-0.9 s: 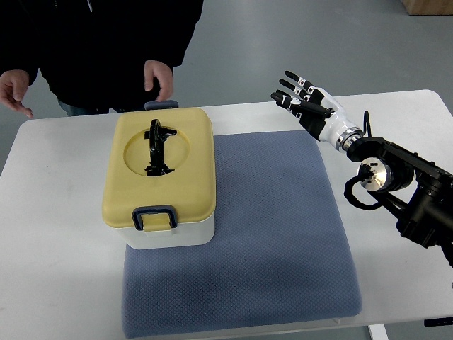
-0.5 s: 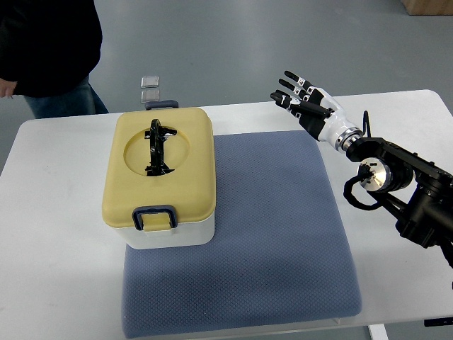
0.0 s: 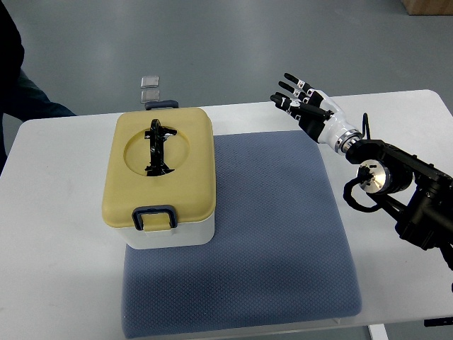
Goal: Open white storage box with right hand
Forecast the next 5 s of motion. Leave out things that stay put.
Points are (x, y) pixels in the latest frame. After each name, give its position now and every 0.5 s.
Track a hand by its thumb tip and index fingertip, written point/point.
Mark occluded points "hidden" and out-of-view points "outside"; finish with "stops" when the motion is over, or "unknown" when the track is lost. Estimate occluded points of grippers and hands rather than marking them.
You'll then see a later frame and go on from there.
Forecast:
white and black robot hand: (277, 105)/(271, 97) (274, 106)/(270, 99) (272, 106)/(268, 99) (266, 106)/(264, 99) (268, 105)/(266, 96) (272, 96)/(270, 87) (233, 60)/(233, 35) (177, 66)/(156, 19) (159, 121)/(98, 88) (167, 140)/(115, 132) (168, 151)/(127, 152)

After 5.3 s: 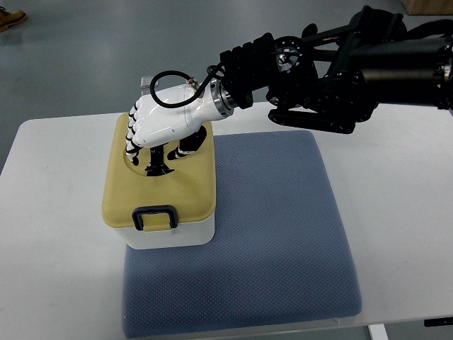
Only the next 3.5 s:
yellow box lid with black handle: (160, 166) (164, 165) (160, 149) (198, 107) (262, 122) (282, 164) (284, 184) (284, 184)
white and black robot hand: (168, 157)/(135, 164) (173, 156)/(151, 161) (168, 134)/(144, 138) (212, 89)/(188, 87) (279, 107)/(257, 103) (296, 156)/(273, 153) (291, 168)/(259, 156) (286, 128)/(239, 94)

